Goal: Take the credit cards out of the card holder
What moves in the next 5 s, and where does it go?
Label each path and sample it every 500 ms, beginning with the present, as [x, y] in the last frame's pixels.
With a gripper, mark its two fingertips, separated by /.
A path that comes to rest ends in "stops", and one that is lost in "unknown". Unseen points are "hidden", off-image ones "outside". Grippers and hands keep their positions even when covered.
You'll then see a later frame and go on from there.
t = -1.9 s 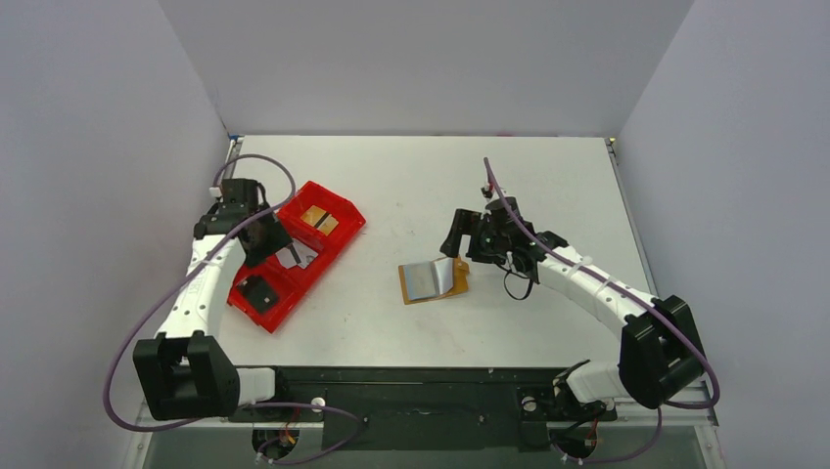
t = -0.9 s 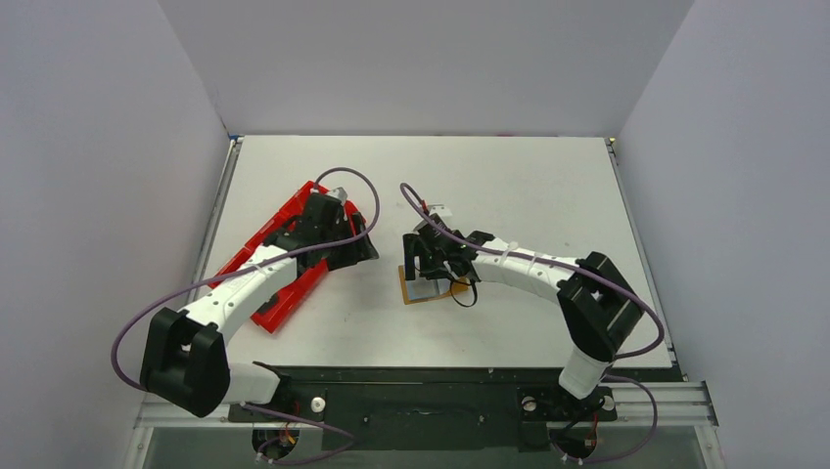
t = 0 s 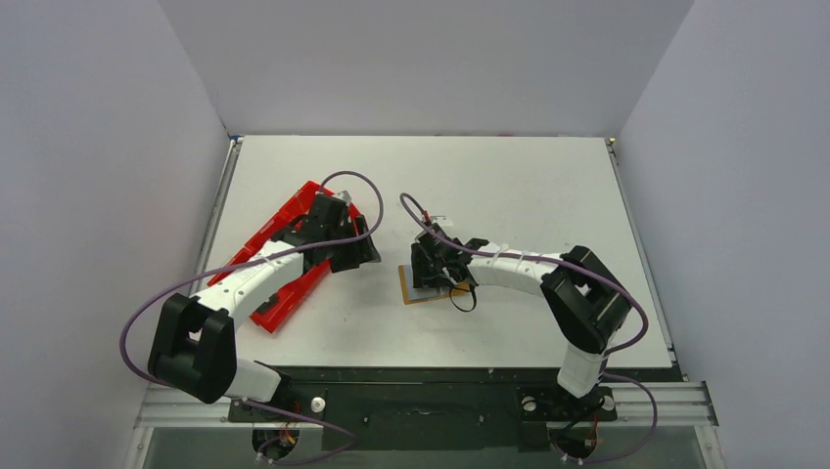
robot's left gripper: [359, 265]/[379, 258] [363, 267]/[382, 261] [380, 269]/[387, 267] [402, 268]/[403, 268] [407, 274]/[408, 273] [407, 280]/[408, 280] [413, 279]/[414, 279] [419, 277]/[420, 277] [434, 273]/[436, 273] [438, 274]/[439, 274] [435, 264]/[436, 264]
robot's right gripper: [416, 282]/[435, 281] [425, 279]/[428, 279] [424, 278]/[426, 279] [421, 278]/[423, 279] [421, 278]/[423, 279] [421, 278]/[423, 279] [421, 278]/[426, 279] [438, 271]/[451, 274] [452, 264]/[465, 267] stops

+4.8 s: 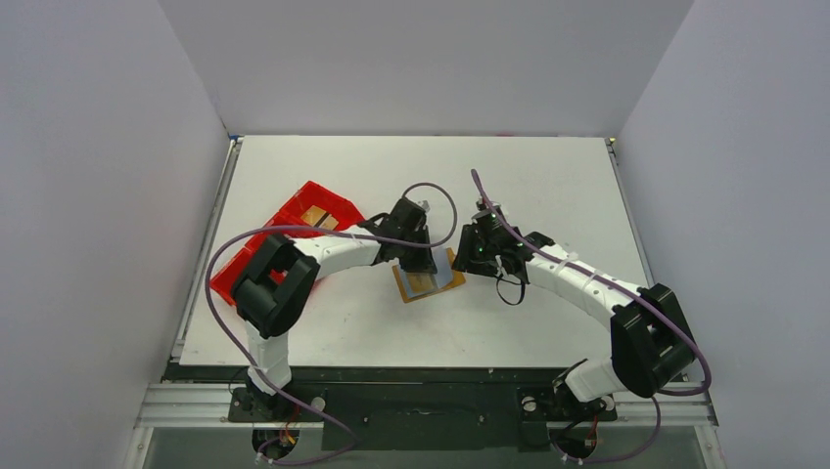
robot's left gripper: [435, 270]/[436, 270] [425, 264]/[426, 264] [401, 274]/[403, 274] [404, 274]/[405, 274] stops
robot's right gripper: [454, 266]/[467, 268] [440, 262]/[453, 263] [423, 273]/[435, 273] [420, 274]/[431, 275] [415, 275]/[427, 277] [417, 275]/[427, 280] [422, 273]/[428, 278] [429, 272]/[432, 275] [429, 273]/[431, 275] [433, 274]/[434, 275] [436, 273]/[437, 275]

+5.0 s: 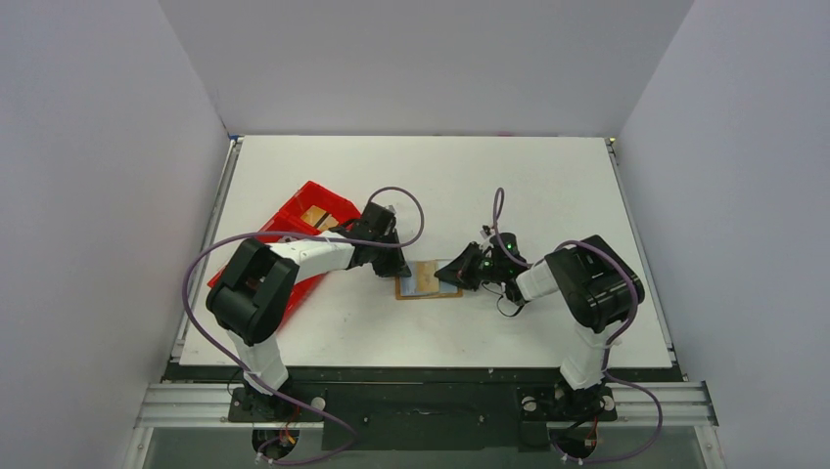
robot's right gripper: [437, 273]/[438, 274] [441, 272]/[442, 274] [438, 271]/[441, 274] [428, 275]/[431, 277] [429, 273]/[431, 276] [430, 273]/[431, 274] [437, 274]/[438, 275] [445, 275]/[446, 276] [451, 278]/[452, 280] stops

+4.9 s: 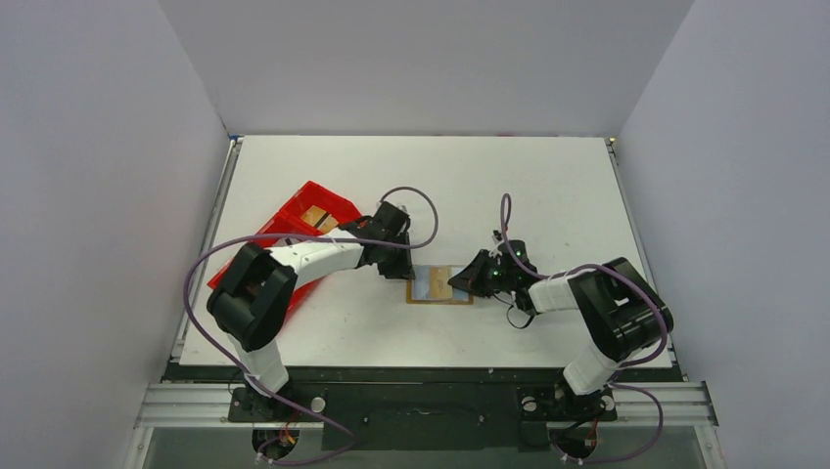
gold credit card: [441, 284] [440, 284] [441, 284] [441, 284] [441, 284] [441, 284] [442, 284] [447, 282] [456, 282] [459, 277] [458, 260]
robot's left gripper: [409, 277]/[414, 276] [427, 280]/[429, 279] [428, 282]/[429, 281] [429, 281]/[430, 281] [429, 281]/[431, 280] [429, 281]/[431, 280] [429, 281]/[431, 280] [429, 281]/[430, 280] [429, 280]/[431, 280] [428, 276]/[429, 276] [414, 260]/[424, 258]
robot's right gripper: [449, 282]/[451, 283] [448, 282]/[449, 283] [450, 281]/[451, 282] [451, 280]/[453, 282] [449, 279]/[450, 281] [450, 278]/[451, 280] [451, 277]/[451, 279] [456, 278]/[457, 279] [464, 279]/[465, 280] [469, 272]/[470, 273] [467, 255]/[468, 256]

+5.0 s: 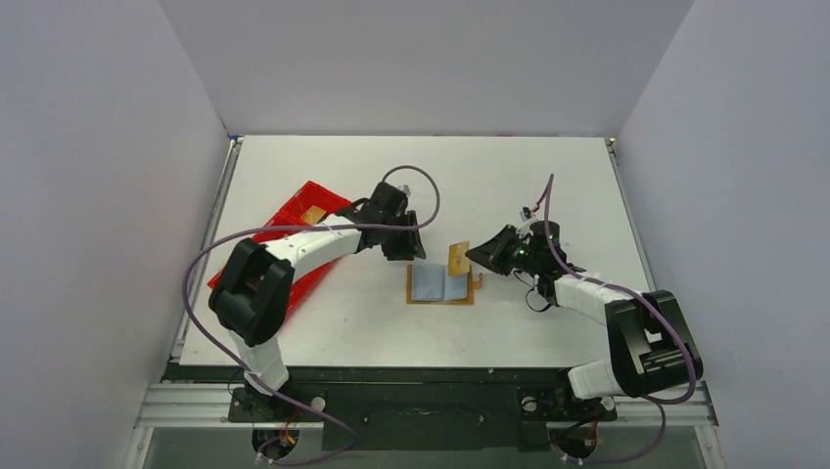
gold credit card: [458, 258] [435, 242] [418, 236] [414, 235] [407, 238] [365, 217] [333, 220] [326, 223] stops
robot's left gripper: [413, 258]/[424, 255] [398, 247]/[409, 241] [406, 240]/[414, 233] [413, 234]/[413, 233] [408, 237]/[409, 237] [365, 217]/[366, 216] [328, 213]/[329, 212] [322, 214]/[322, 213] [321, 212]/[326, 206] [316, 199]/[321, 193] [334, 210]/[340, 205]
robot's right gripper: [466, 253]/[467, 254] [443, 238]/[444, 239] [427, 230]/[427, 231] [421, 231]/[423, 236] [427, 230]/[444, 244] [443, 248]/[467, 259] [454, 247]/[478, 258] [455, 245]/[479, 256] [454, 247]/[478, 257] [451, 250]/[475, 260] [434, 256]/[461, 262]

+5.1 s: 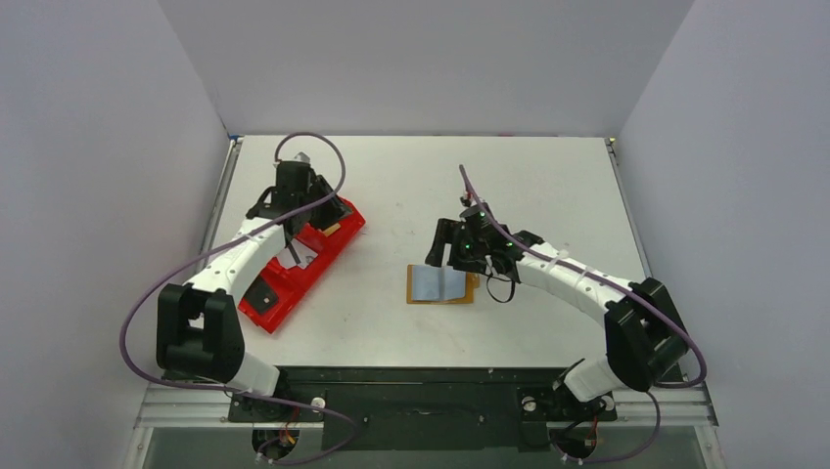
orange card holder with clear sleeves: [440, 285] [440, 285] [439, 285] [432, 285] [423, 283] stops
robot's left gripper: [344, 215]/[351, 211] [354, 241]/[361, 237] [355, 244]/[362, 240] [359, 246]/[365, 242] [376, 258]/[382, 256] [396, 279]/[397, 279] [404, 279]/[405, 279] [408, 279]/[409, 279] [412, 277]/[414, 277] [429, 274]/[430, 273] [434, 277]/[436, 277]
robot's right gripper: [427, 261]/[455, 265] [418, 283]/[438, 283] [424, 283]/[442, 283] [423, 284]/[431, 284] [421, 283]/[423, 283] [419, 283]/[421, 283] [419, 283]/[421, 283] [418, 278]/[427, 279] [436, 262]/[447, 264] [454, 254]/[464, 256] [455, 256]/[466, 258]

